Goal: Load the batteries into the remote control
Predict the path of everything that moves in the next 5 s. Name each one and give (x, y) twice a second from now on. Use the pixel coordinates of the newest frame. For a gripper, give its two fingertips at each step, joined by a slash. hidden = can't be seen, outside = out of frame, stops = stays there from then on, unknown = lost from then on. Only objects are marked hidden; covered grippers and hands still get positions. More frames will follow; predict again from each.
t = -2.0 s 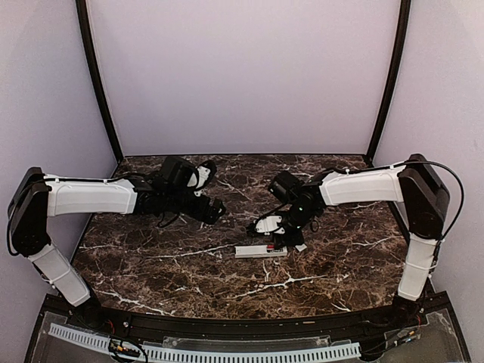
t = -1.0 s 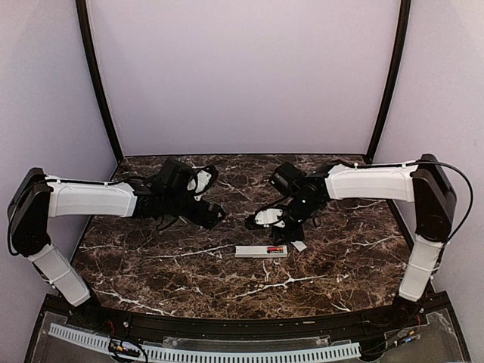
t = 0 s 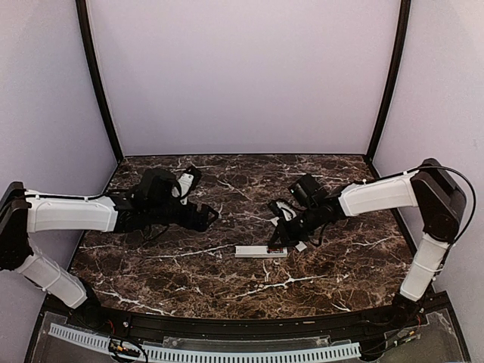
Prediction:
white battery cover: (289, 234) (289, 234) (289, 234) (289, 234) (289, 234) (289, 234) (289, 234) (288, 234) (288, 231) (288, 219) (285, 206)
robot's left gripper: (195, 207)/(218, 215) (189, 203)/(212, 209) (172, 194)/(196, 199) (149, 175)/(175, 181) (158, 155)/(185, 156) (158, 158)/(183, 156) (159, 157)/(183, 155) (159, 157)/(183, 155) (160, 157)/(183, 154) (215, 192)/(235, 188) (253, 205)/(270, 197)
robot's right gripper: (269, 246)/(269, 246) (272, 245)/(272, 245) (275, 204)/(282, 204) (275, 205)/(281, 203) (276, 210)/(280, 209) (273, 214)/(278, 212) (275, 218)/(277, 217) (275, 218)/(275, 218) (278, 215)/(278, 215) (278, 201)/(278, 201) (279, 177)/(280, 177)

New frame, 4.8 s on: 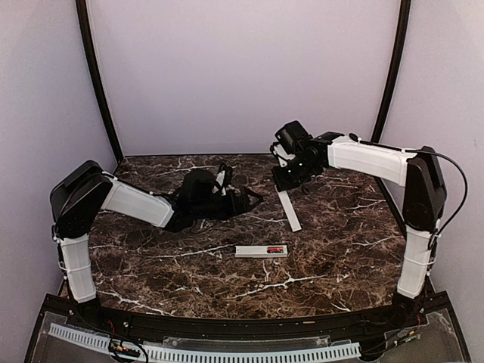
white battery cover: (287, 208) (280, 203) (275, 200) (272, 199) (269, 176) (270, 175) (270, 174) (275, 169) (276, 164) stops
robot's left gripper: (244, 207)/(262, 199) (265, 200)/(280, 192) (271, 200)/(276, 197) (275, 198)/(275, 197) (274, 173)/(274, 174) (273, 174)/(273, 175) (271, 169)/(274, 177) (261, 163)/(279, 178) (269, 171)/(283, 181) (275, 171)/(282, 176) (279, 173)/(285, 177)
robot's right gripper: (280, 185)/(280, 185) (274, 175)/(274, 175) (268, 173)/(268, 173) (266, 173)/(271, 172) (276, 152)/(286, 143) (272, 155)/(272, 151) (268, 156)/(268, 156) (278, 152)/(279, 152) (279, 146)/(280, 147) (280, 146)/(280, 146) (272, 143)/(288, 141)

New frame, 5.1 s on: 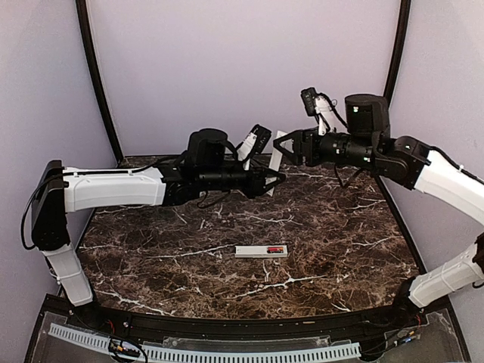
white battery cover: (275, 163) (275, 162) (277, 165) (277, 164) (276, 174) (274, 183) (270, 204) (266, 230) (264, 242) (265, 245) (264, 246)
robot's left gripper: (279, 174)/(284, 179) (284, 175)/(285, 182) (287, 179)/(287, 187) (287, 179)/(287, 187) (287, 171)/(288, 191) (249, 176)/(263, 192) (199, 192)/(220, 189) (191, 199)/(213, 196) stops
robot's right gripper: (275, 142)/(292, 138) (287, 167)/(287, 138) (276, 167)/(271, 154) (269, 168)/(265, 159) (266, 164)/(264, 158) (270, 166)/(272, 160) (261, 213)/(264, 206) (262, 245)/(262, 238) (261, 249)/(261, 241) (262, 252)/(261, 245) (261, 254)/(260, 245)

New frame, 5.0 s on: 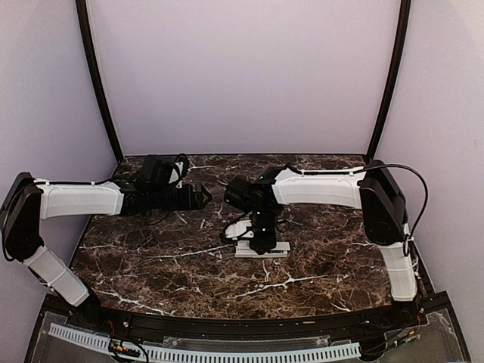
robot's left gripper: (189, 200)/(211, 197) (189, 200)/(211, 198) (189, 201)/(211, 198) (190, 201)/(212, 199) (190, 201)/(212, 199) (190, 201)/(212, 199) (190, 201)/(212, 199) (191, 201)/(212, 199) (191, 201)/(212, 200) (192, 201)/(213, 200) (212, 209)/(226, 227)
robot's right gripper: (261, 254)/(260, 245) (260, 255)/(260, 246) (260, 257)/(260, 245) (259, 258)/(259, 248) (259, 259)/(259, 247) (259, 258)/(260, 245) (260, 259)/(261, 244) (269, 256)/(270, 242) (271, 256)/(272, 244) (267, 251)/(268, 236) (284, 210)/(286, 208)

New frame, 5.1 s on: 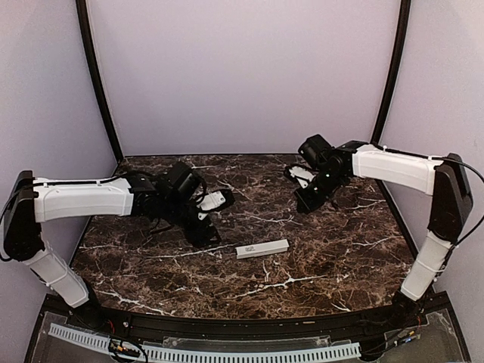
white remote control: (262, 250) (262, 250) (262, 250) (262, 250) (259, 250) (259, 250) (259, 250) (259, 250) (260, 251) (257, 245) (241, 172)
white battery cover: (262, 247) (262, 247) (262, 247) (261, 248) (259, 249) (259, 249) (259, 249) (259, 249) (260, 249) (257, 243) (244, 171)
robot's left gripper: (210, 224)/(219, 241) (217, 253)/(222, 262) (228, 254)/(231, 258) (231, 257)/(231, 258) (232, 258)/(232, 258) (200, 231)/(216, 241) (173, 184)/(200, 192) (175, 187)/(202, 196) (177, 189)/(203, 197) (175, 185)/(199, 194) (208, 180)/(220, 201)
robot's right gripper: (298, 211)/(298, 211) (304, 231)/(304, 231) (296, 239)/(296, 239) (289, 243)/(289, 243) (289, 244)/(289, 244) (275, 224)/(294, 214) (240, 251)/(241, 225) (243, 268)/(241, 247) (243, 257)/(242, 251) (239, 247)/(239, 240) (227, 158)/(228, 152)

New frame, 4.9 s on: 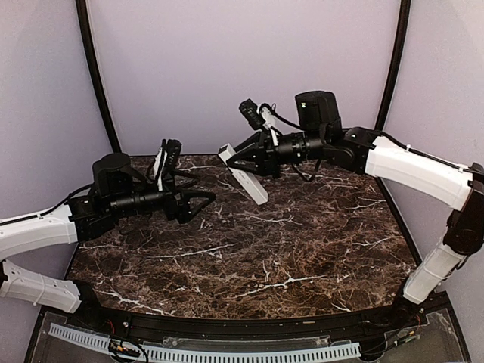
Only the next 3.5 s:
white remote control: (243, 174) (234, 162) (233, 158) (232, 167) (216, 214) (212, 229) stops
white battery cover: (245, 172) (236, 161) (236, 158) (234, 167) (218, 215) hidden hidden hidden
robot's left gripper: (200, 179)/(215, 197) (229, 168)/(236, 182) (235, 171)/(237, 175) (226, 185)/(233, 186) (203, 234)/(211, 234) (200, 237)/(219, 237) (189, 217)/(219, 215) (110, 196)/(135, 181)
robot's right gripper: (228, 163)/(230, 157) (223, 142)/(224, 137) (224, 139)/(225, 135) (250, 141)/(279, 136) (277, 180)/(308, 174) (279, 184)/(309, 178) (291, 186)/(321, 184) (353, 188)/(377, 199)

